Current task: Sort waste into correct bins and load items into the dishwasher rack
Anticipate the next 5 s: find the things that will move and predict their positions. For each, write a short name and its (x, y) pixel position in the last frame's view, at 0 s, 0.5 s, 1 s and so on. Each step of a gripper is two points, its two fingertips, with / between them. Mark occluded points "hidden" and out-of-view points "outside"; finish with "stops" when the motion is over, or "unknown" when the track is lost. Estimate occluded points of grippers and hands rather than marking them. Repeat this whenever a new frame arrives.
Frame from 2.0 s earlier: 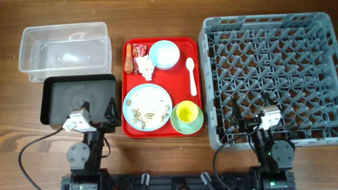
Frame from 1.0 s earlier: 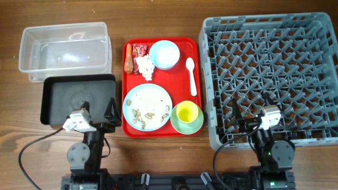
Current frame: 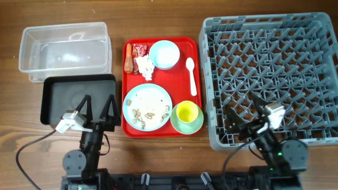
yellow cup: (187, 112) (187, 112) (187, 112) (187, 107) (186, 109) (186, 112) (185, 113) (185, 113) (180, 103) (165, 91) (162, 94)
robot's left gripper: (89, 95)/(111, 95) (99, 89)/(122, 80) (114, 99)/(134, 88) (113, 101)/(132, 92) (122, 90)/(138, 85) (131, 95)/(150, 94) (125, 100)/(145, 97) (165, 109)/(182, 111) (174, 107)/(174, 107) (159, 93)/(159, 93) (154, 86)/(154, 86)
robot's right gripper: (227, 105)/(252, 96) (220, 76)/(241, 75) (187, 111)/(204, 110) (196, 109)/(196, 109) (211, 96)/(212, 96) (197, 113)/(197, 113) (188, 114)/(201, 114) (223, 85)/(240, 90) (219, 91)/(233, 94) (183, 88)/(189, 76) (186, 104)/(183, 84)

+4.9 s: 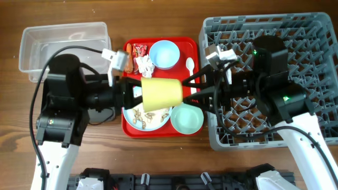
yellow cup: (162, 94) (164, 97) (166, 98) (188, 95) (237, 107) (226, 115) stops
green bowl: (187, 118) (187, 118) (187, 118) (187, 118) (187, 118) (187, 118) (187, 118) (187, 120) (187, 122) (183, 125) (180, 123)
robot's left gripper: (159, 89)/(159, 89) (161, 92)/(161, 92) (161, 92)/(161, 93) (157, 83)/(164, 92) (156, 80)/(164, 88) (155, 81)/(164, 88) (91, 96)/(107, 79) (79, 102)/(96, 82) stops
robot's right gripper: (185, 100)/(183, 84) (180, 109)/(174, 84) (167, 106)/(164, 88) (196, 96)/(203, 85) (233, 105)/(249, 109) (218, 91)/(239, 95) (184, 101)/(199, 99) (188, 105)/(196, 101) (186, 107)/(199, 99) (188, 114)/(193, 111) (193, 114)/(193, 114)

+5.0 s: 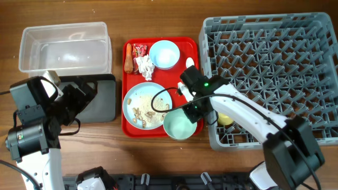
green bowl: (180, 123) (171, 108) (159, 107) (176, 92) (212, 69) (247, 45) (255, 48) (254, 54) (247, 61) hidden hidden
light blue bowl: (164, 55) (164, 55) (164, 55) (164, 55) (164, 55) (164, 55) (164, 55) (164, 55) (169, 51) (182, 42) (194, 34)
robot's right gripper: (193, 114)/(193, 114) (184, 97)/(184, 97) (167, 104)/(179, 99) (165, 106)/(172, 103) (171, 102)/(171, 102) (266, 61)/(266, 62) (279, 50)/(279, 50) (225, 46)/(241, 44) (173, 55)/(184, 56) (175, 57)/(181, 59) (185, 57)/(186, 57)

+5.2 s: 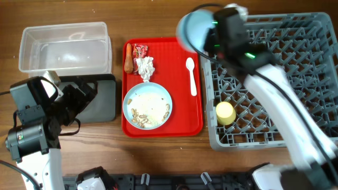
light blue bowl: (198, 31) (276, 37) (298, 52) (278, 61) (274, 63) stops
white plastic spoon: (192, 76) (192, 76) (192, 76) (192, 76) (191, 76) (188, 73) (201, 69) hidden hidden hidden (212, 70)
robot's left gripper: (79, 102)/(96, 82) (79, 102)/(96, 82) (79, 102)/(96, 82) (79, 102)/(96, 82) (79, 102)/(96, 82) (79, 102)/(96, 82) (79, 102)/(96, 82) (79, 102)/(96, 82) (98, 96)/(117, 83) (130, 92)/(156, 90) (129, 92)/(155, 90)
robot's right gripper: (221, 34)/(221, 35) (326, 59)/(327, 59) (307, 60)/(307, 60) (250, 46)/(261, 48) (182, 78)/(191, 77) (188, 78)/(189, 78) (212, 52)/(213, 52) (183, 64)/(194, 61) (220, 55)/(245, 55) (263, 75)/(300, 81) (262, 80)/(299, 86)

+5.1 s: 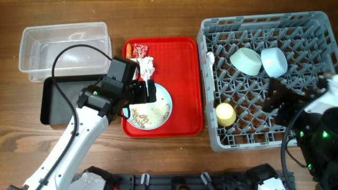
crumpled white napkin: (145, 68) (145, 68) hidden hidden hidden (104, 38) (81, 43) stops
red snack wrapper: (139, 58) (139, 58) (139, 58) (139, 58) (139, 58) (139, 58) (139, 58) hidden hidden hidden (74, 62)
robot's left gripper: (129, 92)/(155, 90) (129, 92)/(155, 90) (129, 92)/(155, 90) (146, 72)/(163, 72) (149, 71)/(149, 71) (82, 42)/(95, 35) (133, 53)/(148, 54) (144, 62)/(144, 62) (91, 32)/(98, 30) (126, 57)/(143, 56) (130, 60)/(135, 60)
robot's right gripper: (273, 79)/(309, 89) (243, 97)/(267, 101) (242, 95)/(265, 97) stops

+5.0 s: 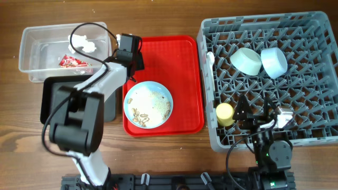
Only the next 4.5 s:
light blue plate: (148, 105) (148, 105) (148, 105) (148, 105) (146, 107) (141, 97) (108, 92) (104, 90) (83, 79) (159, 39)
rice and peanut scraps: (149, 109) (149, 109) (149, 109) (149, 109) (146, 110) (142, 101) (108, 98) (100, 101) stops
robot's left gripper: (130, 60)/(135, 60) (90, 96)/(95, 93) (109, 96)/(127, 79) (168, 118)/(170, 119) (167, 116)/(167, 116) (161, 103)/(161, 103) (126, 87)/(126, 87) (103, 80)/(103, 80) (75, 74)/(75, 74) (149, 42)/(149, 42)

